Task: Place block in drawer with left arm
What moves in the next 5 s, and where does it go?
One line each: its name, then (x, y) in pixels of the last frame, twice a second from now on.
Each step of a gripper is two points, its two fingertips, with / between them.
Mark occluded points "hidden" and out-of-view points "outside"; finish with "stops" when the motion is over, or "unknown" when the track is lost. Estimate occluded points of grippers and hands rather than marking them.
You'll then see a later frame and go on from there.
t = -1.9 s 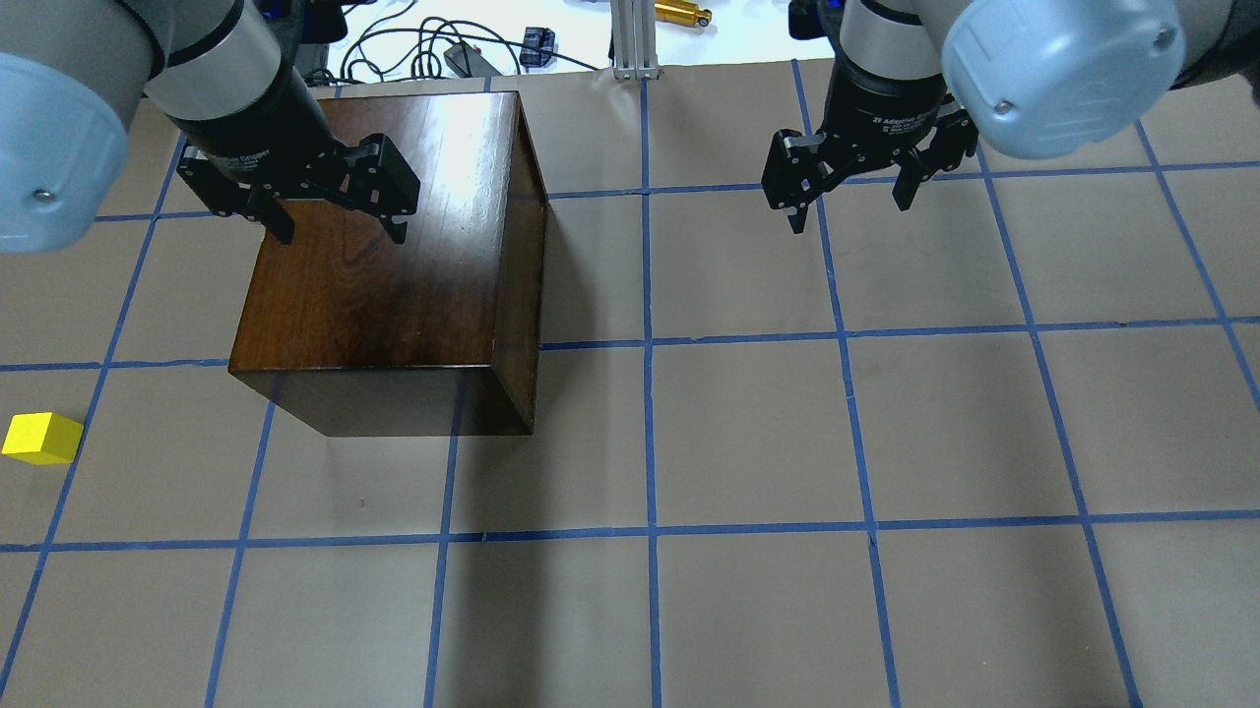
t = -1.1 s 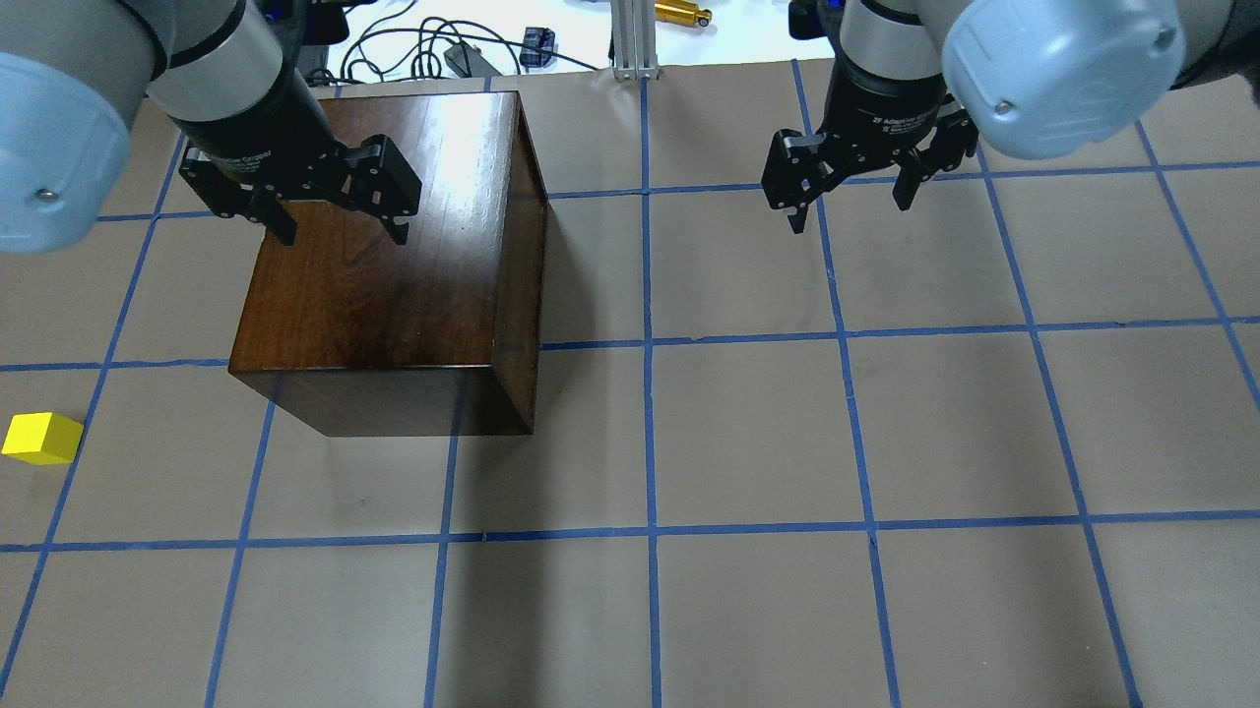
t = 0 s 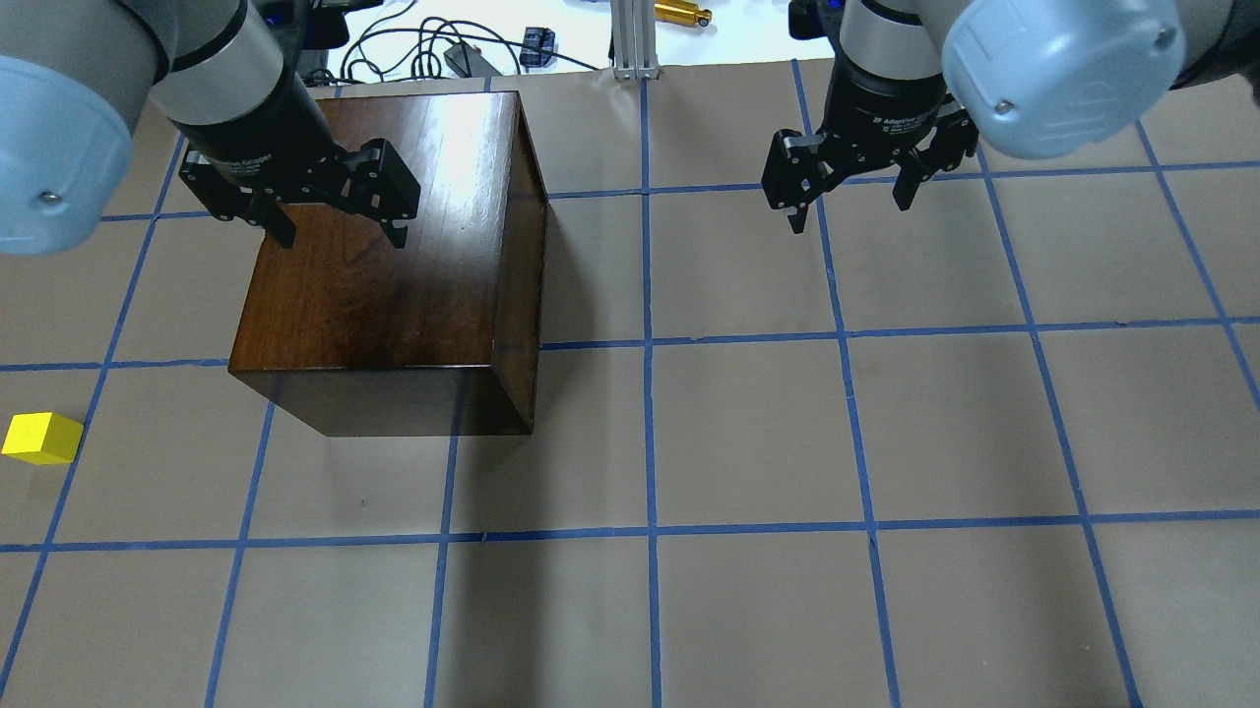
robot's left gripper: (296, 241)/(401, 241) (216, 231)/(318, 232) (107, 243)/(195, 246) (97, 252)/(172, 254) (157, 265)/(219, 262) (211, 274)/(265, 266) (230, 285)/(281, 276) (232, 288)/(282, 279) (206, 293)/(256, 282) (184, 296)/(235, 284) (158, 303)/(209, 289)

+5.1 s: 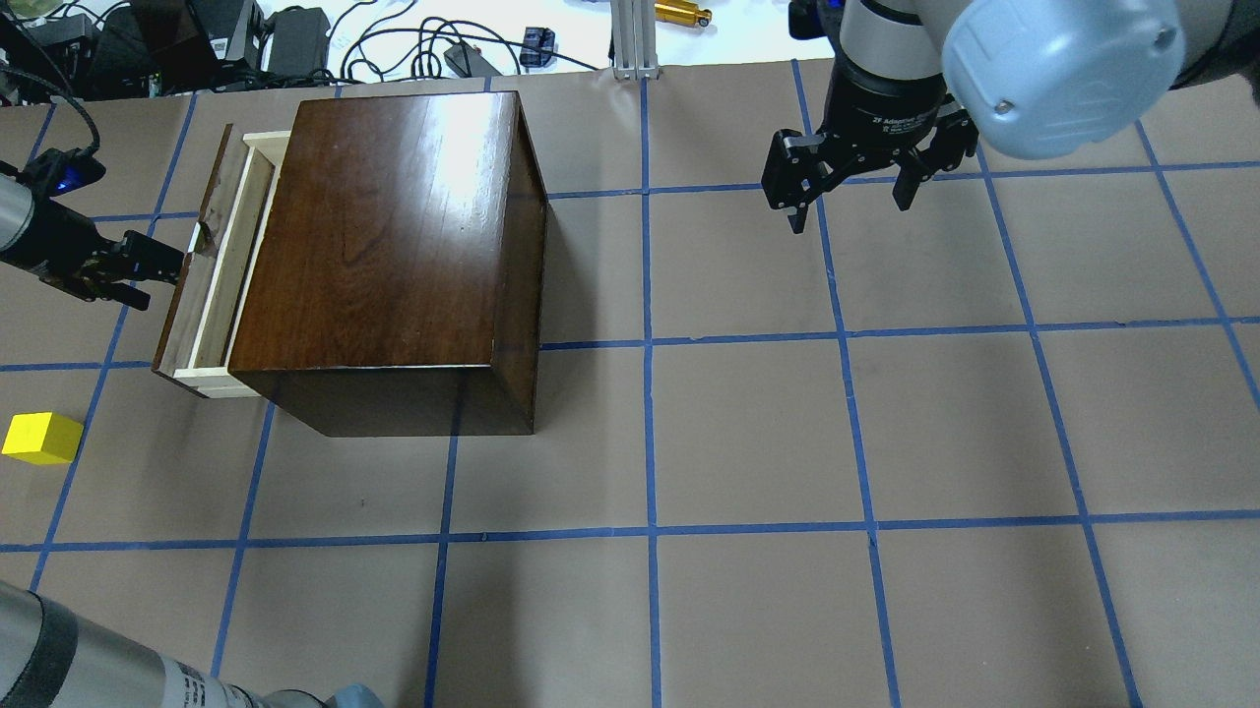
wooden drawer: (283, 264) (271, 264) (258, 265) stops
robot's left gripper: (154, 305)/(205, 291) (132, 311)/(183, 298) (113, 318)/(164, 306) (105, 315)/(158, 302) (73, 298)/(132, 287) (12, 304)/(83, 296) (30, 263)/(115, 255) (181, 230)/(278, 218) (290, 233)/(390, 220) (297, 235)/(396, 221) (241, 226)/(343, 224)

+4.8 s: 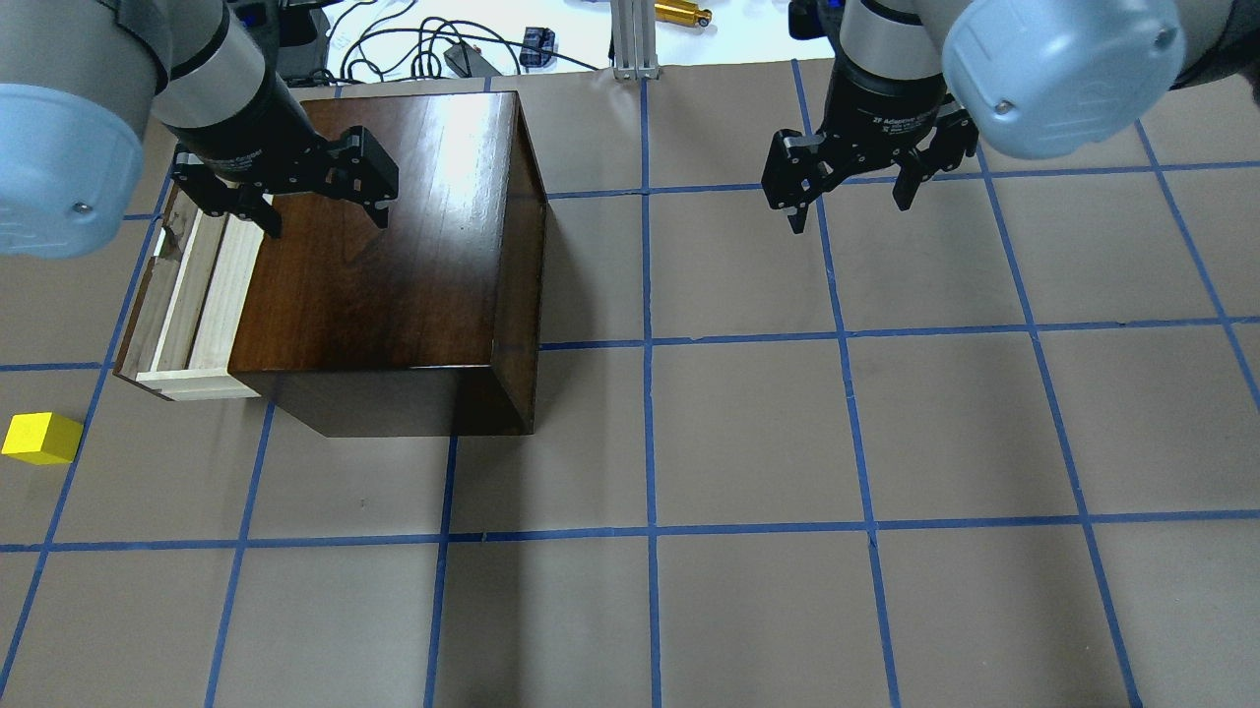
robot's left gripper: (282, 230)/(382, 221) (133, 233)/(236, 235) outside/(67, 280) outside outside outside outside (0, 413)/(15, 470) (22, 411)/(9, 481) stops

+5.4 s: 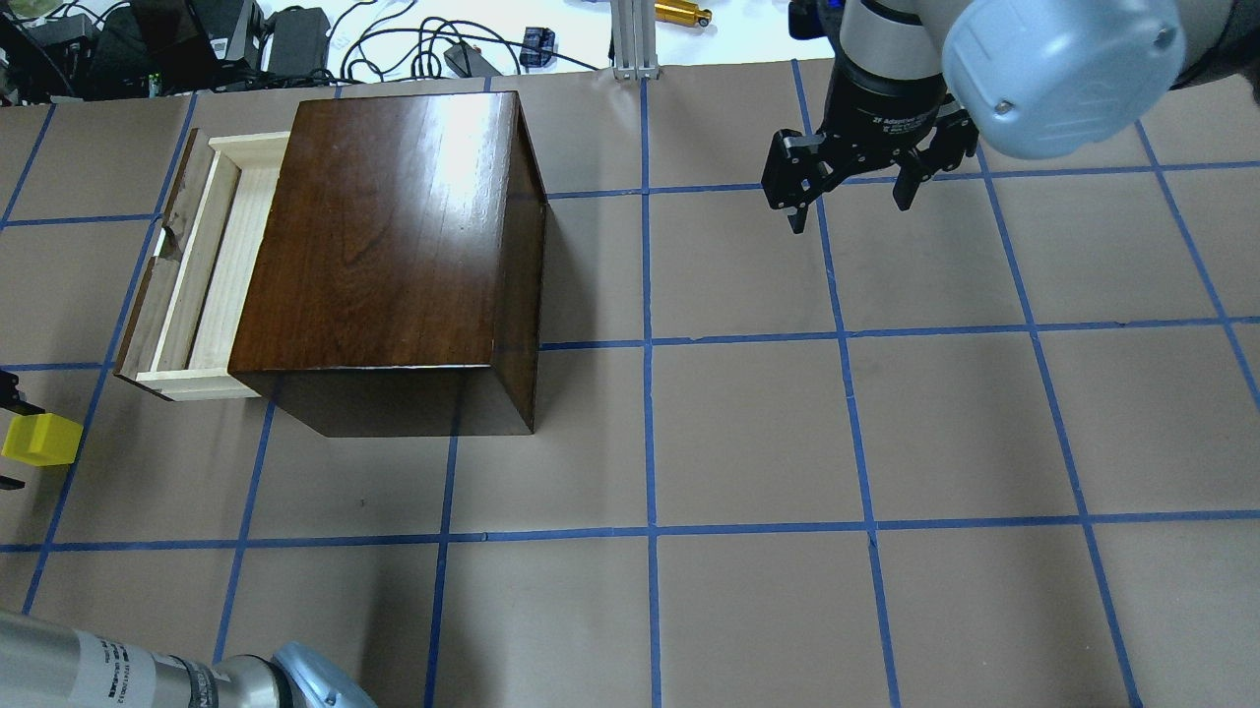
yellow block: (41, 439) (41, 439) (41, 439) (41, 439) (41, 441) (41, 441) (39, 438) (22, 416) hidden hidden hidden
robot's left gripper: (37, 419)/(16, 487) (45, 421)/(24, 488) (53, 416)/(33, 483) (54, 415)/(35, 478) (57, 427)/(45, 468) (58, 429)/(47, 467) (58, 428)/(46, 467) (36, 406)/(23, 446) outside outside (99, 209)/(78, 254)

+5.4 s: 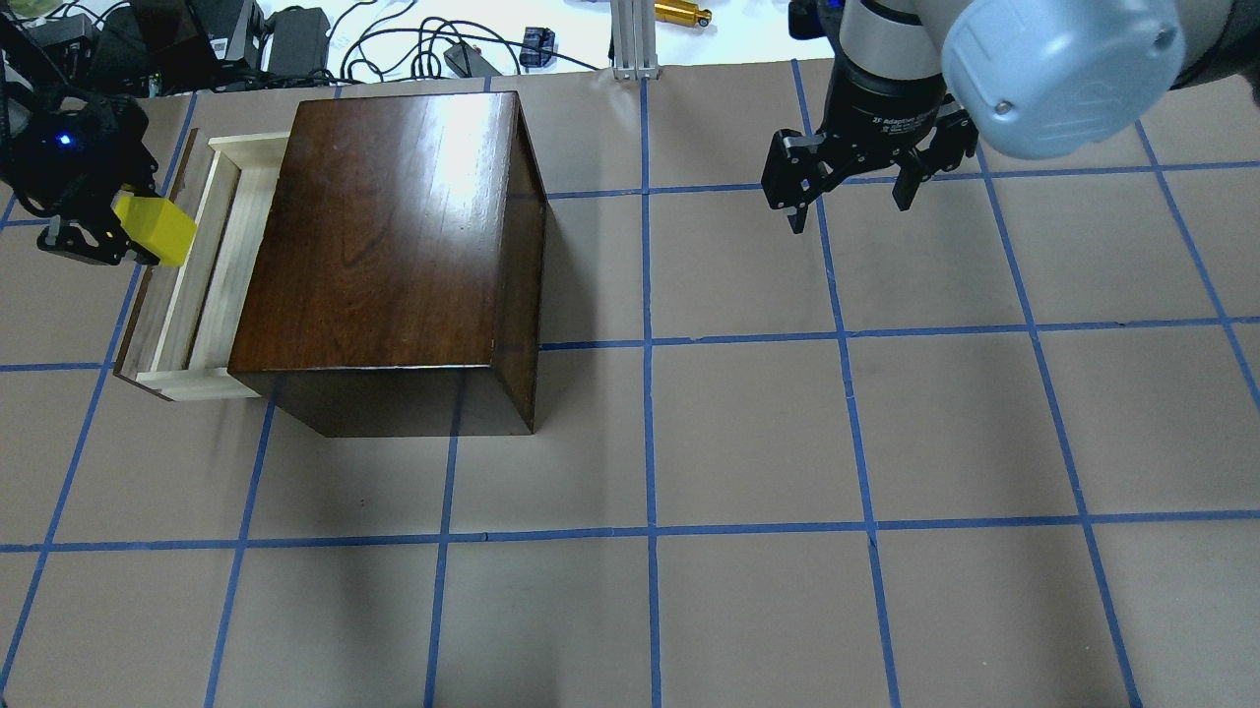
yellow block: (155, 228) (202, 258) (223, 274) stops
robot's left gripper: (170, 218)/(152, 261) (219, 252)/(201, 290) (239, 254)/(220, 295) (224, 224)/(194, 290) (167, 189)/(140, 267) (214, 174)/(231, 257) (257, 191)/(327, 247) (290, 216)/(387, 241) (303, 225)/(403, 242) (311, 240)/(411, 254) (313, 254)/(415, 263)

